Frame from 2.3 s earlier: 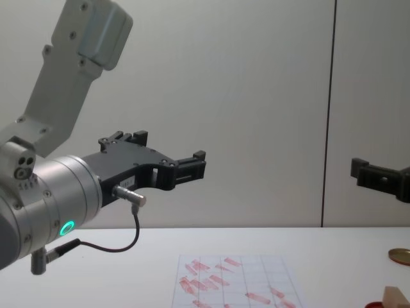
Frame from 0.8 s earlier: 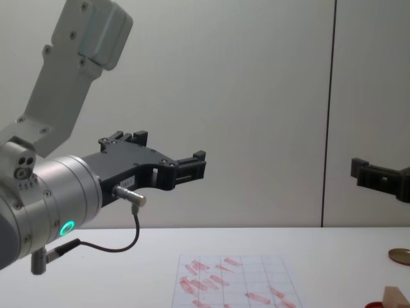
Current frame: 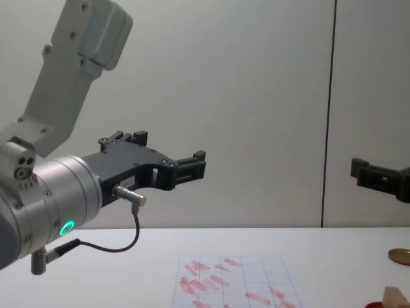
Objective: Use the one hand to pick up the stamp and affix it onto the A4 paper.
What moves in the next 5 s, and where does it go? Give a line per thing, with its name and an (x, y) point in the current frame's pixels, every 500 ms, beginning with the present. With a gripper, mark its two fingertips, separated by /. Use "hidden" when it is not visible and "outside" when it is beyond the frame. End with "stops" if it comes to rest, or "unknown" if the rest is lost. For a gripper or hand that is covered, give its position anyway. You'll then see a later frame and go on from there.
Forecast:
right gripper: (356, 167)/(409, 167) (356, 167)/(409, 167) (369, 193)/(409, 193) (380, 220)/(409, 220) (386, 246)/(409, 246) (385, 267)/(409, 266) (383, 284)/(409, 282) (381, 300)/(409, 298) (386, 303)/(408, 301) (389, 306)/(406, 304) (386, 297)/(403, 295)

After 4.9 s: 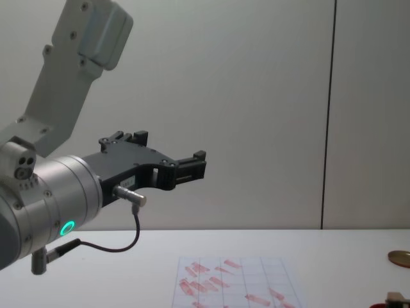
wooden stamp: (398, 307) (382, 259) (353, 225) (311, 246) (278, 268) (261, 286) (258, 290) (255, 293) (254, 288) (257, 246) (276, 213)
right gripper: (389, 307)/(406, 304) (373, 259)/(389, 257) (346, 224)/(361, 222) (303, 245)/(318, 243) (270, 267)/(285, 264) (252, 284)/(268, 281) (250, 288)/(265, 285) (247, 293)/(262, 289) (245, 287)/(261, 284) (249, 245)/(264, 242) (268, 211)/(284, 209)

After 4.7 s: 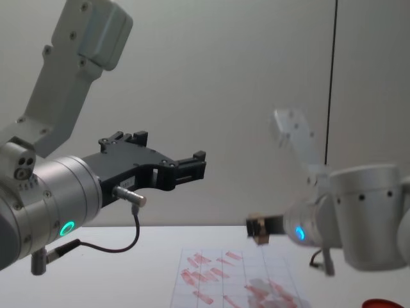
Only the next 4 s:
wooden stamp: (259, 229) (288, 203) (331, 228) (366, 271) (384, 296) (388, 300) stops
right gripper: (250, 228)/(266, 225) (280, 200)/(295, 198) (322, 224)/(338, 222) (358, 267)/(373, 265) (374, 293)/(390, 290) (368, 302)/(401, 295) (358, 287)/(409, 278) (359, 250)/(409, 245) (363, 229)/(409, 225)

